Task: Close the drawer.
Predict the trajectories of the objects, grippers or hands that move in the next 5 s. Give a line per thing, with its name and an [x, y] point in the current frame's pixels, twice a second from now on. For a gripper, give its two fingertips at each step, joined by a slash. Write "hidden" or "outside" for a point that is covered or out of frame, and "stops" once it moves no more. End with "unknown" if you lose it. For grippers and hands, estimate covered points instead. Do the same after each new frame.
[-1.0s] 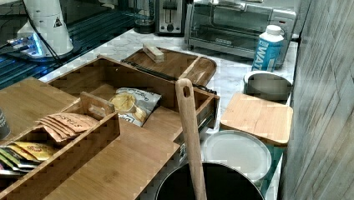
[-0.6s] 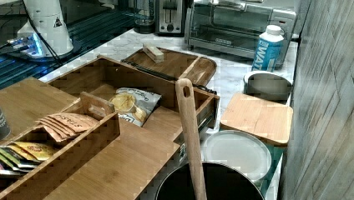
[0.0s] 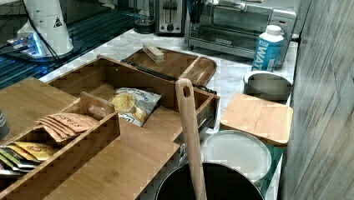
wooden drawer with black handle: [138, 102] [138, 102] [138, 102] [138, 102] [138, 102] [134, 105] [115, 121] [96, 137] [90, 143] [86, 145] [84, 147]
black robot gripper: [194, 23]/[196, 23] [192, 47]/[195, 47] [185, 67]/[189, 68] [173, 79]/[177, 80] [171, 80]/[175, 81] [166, 84]/[170, 85] [149, 99]/[153, 100] [131, 113]/[135, 115] [125, 118]/[129, 119] [122, 120]/[127, 121] [121, 121]/[125, 123]

